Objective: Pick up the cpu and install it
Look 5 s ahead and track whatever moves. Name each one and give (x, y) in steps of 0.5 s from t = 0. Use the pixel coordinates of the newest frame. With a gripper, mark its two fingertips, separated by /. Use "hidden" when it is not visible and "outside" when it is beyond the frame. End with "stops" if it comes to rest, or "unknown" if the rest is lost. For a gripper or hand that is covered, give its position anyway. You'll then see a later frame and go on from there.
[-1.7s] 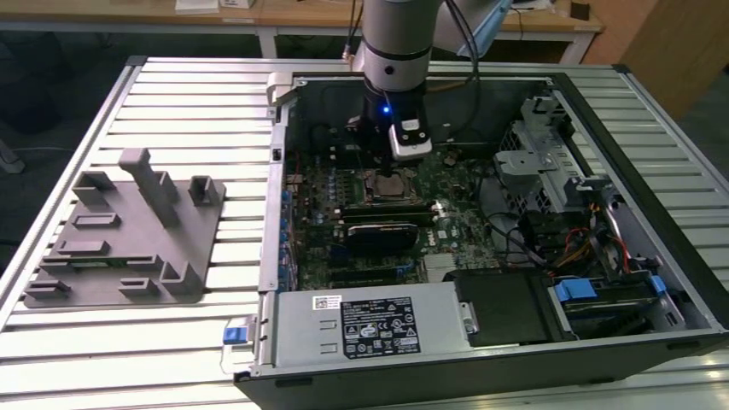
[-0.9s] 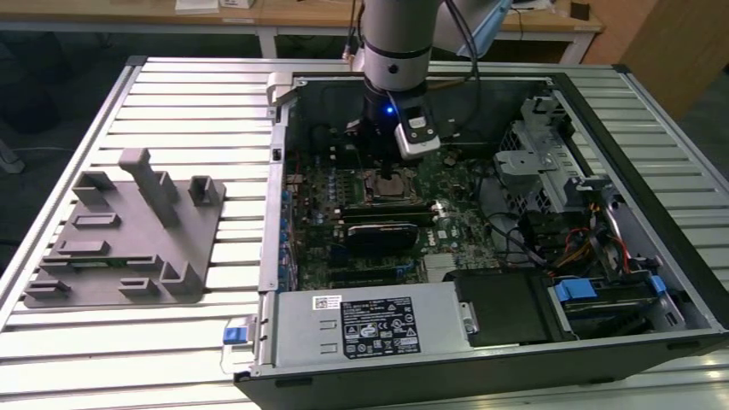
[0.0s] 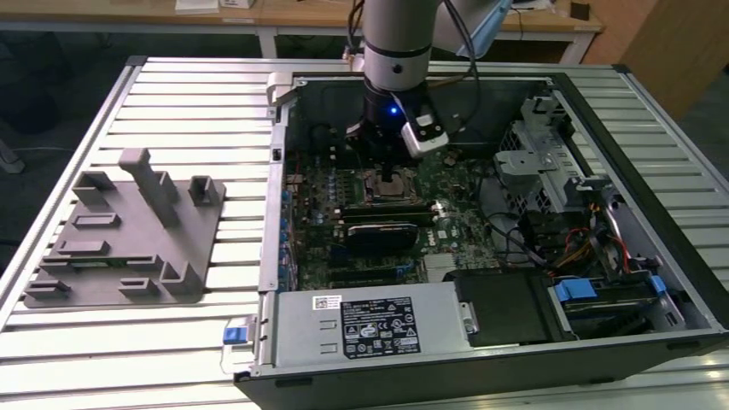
gripper: (386, 178)/(386, 178) (386, 179)/(386, 179) (386, 179)/(386, 179) (385, 179)/(384, 179) (381, 179)/(381, 179) (379, 181)/(379, 181) (376, 182)/(376, 182) (375, 184)/(375, 184) stops

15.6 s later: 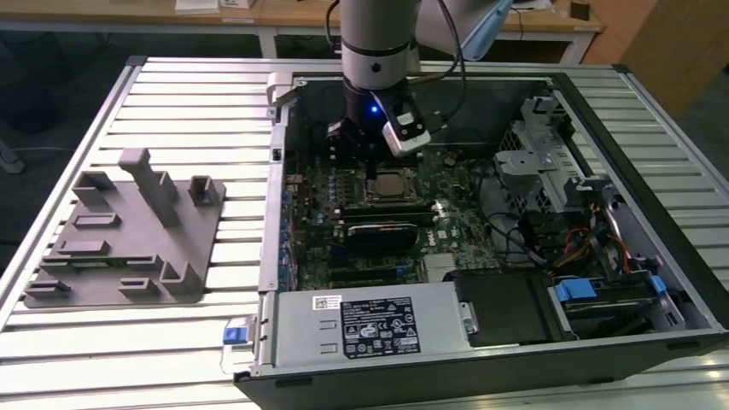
gripper: (371, 175)/(370, 175) (371, 175)/(371, 175) (383, 175)/(382, 175) (390, 175)/(389, 175) (392, 175)/(391, 175) (392, 172)/(392, 172) (393, 168)/(392, 168) (393, 167)/(393, 167) (393, 167)/(393, 167) (393, 167)/(392, 167) (387, 167)/(387, 167)

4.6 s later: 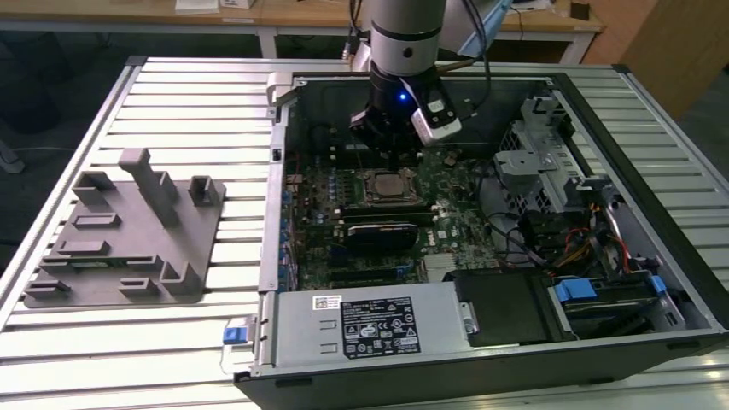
gripper: (392, 167)/(392, 167) (385, 167)/(385, 167) (376, 167)/(375, 167) (367, 168)/(366, 168) (359, 168)/(358, 168) (356, 168)/(355, 168) (352, 168)/(352, 168) (349, 166)/(349, 166) (348, 161)/(347, 161) (346, 157)/(346, 157) (345, 152)/(345, 152)

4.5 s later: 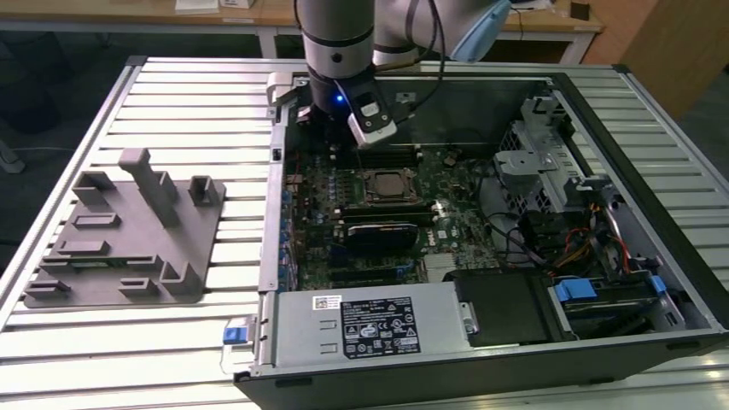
thin metal CPU socket lever: (358, 156) (358, 156) (358, 156) (358, 156) (359, 156) (363, 155) (373, 157) (380, 160) stops
gripper: (346, 157)/(346, 157) (345, 152)/(345, 152) (345, 149)/(345, 149) (345, 149)/(345, 149) (349, 149)/(348, 149) (355, 149)/(354, 149) (362, 149)/(362, 149) (365, 149)/(365, 149) stops

